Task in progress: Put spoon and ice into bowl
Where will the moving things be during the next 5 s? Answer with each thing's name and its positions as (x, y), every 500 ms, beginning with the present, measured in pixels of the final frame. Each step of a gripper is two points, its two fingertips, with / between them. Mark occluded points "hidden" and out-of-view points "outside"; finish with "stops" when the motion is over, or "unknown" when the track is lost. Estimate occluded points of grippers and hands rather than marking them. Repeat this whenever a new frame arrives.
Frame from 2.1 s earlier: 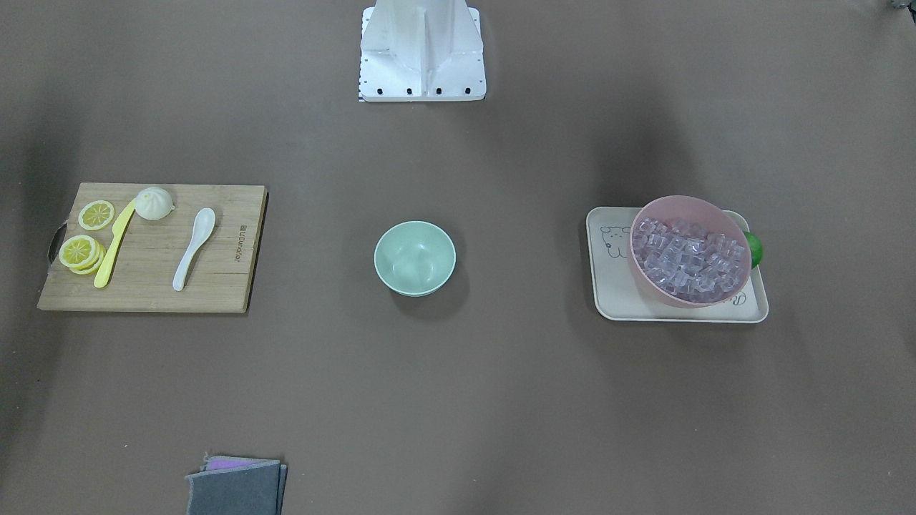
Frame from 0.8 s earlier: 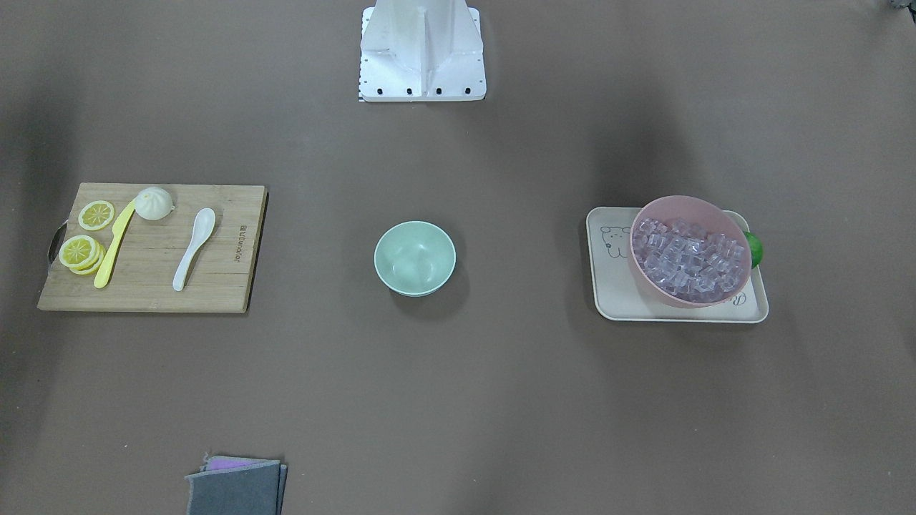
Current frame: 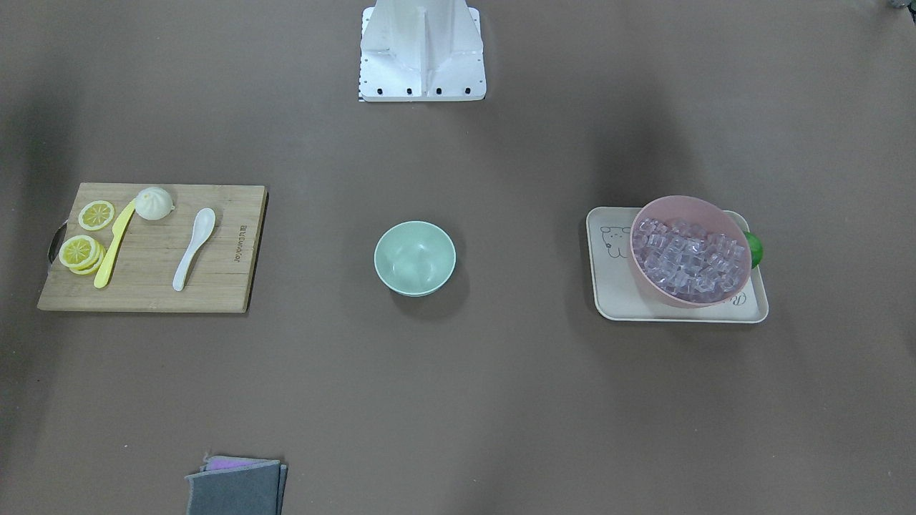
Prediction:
white spoon: (195, 246) (195, 246) (195, 246) (195, 246) (196, 247) (198, 247) (209, 248) (271, 252) (328, 260) (367, 284) (391, 294)
robot's left gripper: outside outside outside/(883, 184) (849, 226)/(792, 219) (795, 235)/(739, 230) (783, 239)/(726, 233) (782, 239)/(725, 234) (760, 250)/(702, 244) (736, 259)/(683, 255) (724, 254)/(681, 251) (717, 252)/(678, 248)
robot's right gripper: outside outside (60, 229)/(3, 232) (164, 242)/(118, 241) (197, 262)/(160, 261) (201, 263)/(177, 262) (207, 264)/(198, 264) (252, 268)/(243, 267) (333, 275)/(324, 274) (373, 302)/(365, 300) (397, 319)/(389, 317)

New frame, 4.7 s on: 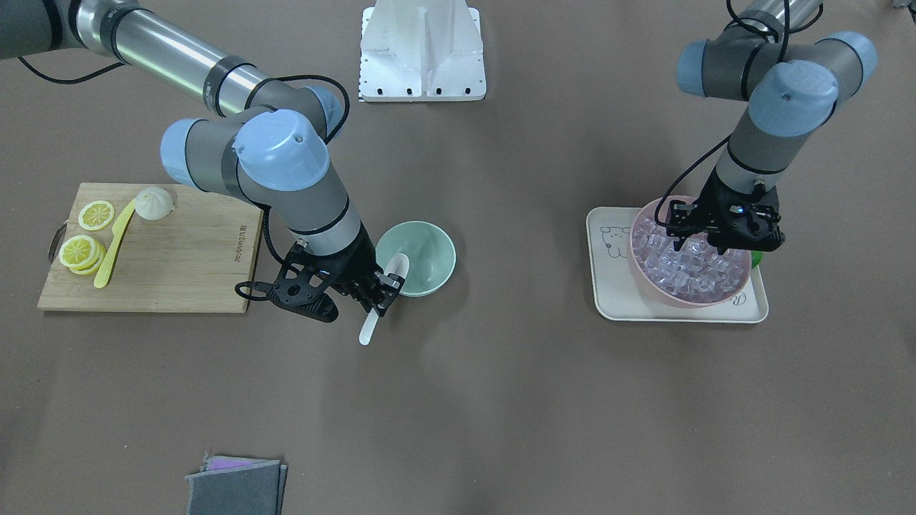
white spoon: (385, 295) (396, 294) (407, 292) (412, 278) stops
clear ice cube: (690, 252) (690, 252) (690, 252) (682, 247) (657, 238) (552, 242) (445, 251) (432, 252) stops
robot's left gripper: (719, 252)/(679, 249) (715, 251)/(677, 248) (704, 251)/(678, 248) (695, 251)/(682, 249) (670, 242)/(656, 240) (566, 247)/(553, 245) (452, 253)/(439, 252) (461, 264)/(430, 260) (582, 257)/(526, 245) (764, 265)/(698, 250) outside/(883, 224)
robot's right gripper: (384, 314)/(375, 311) (403, 318)/(395, 315) (408, 312)/(399, 309) (412, 292)/(375, 284) (340, 282)/(292, 272) (229, 270)/(181, 266) (146, 259)/(95, 259) (92, 236)/(39, 238) (53, 230)/outside (27, 226)/outside (8, 227)/outside

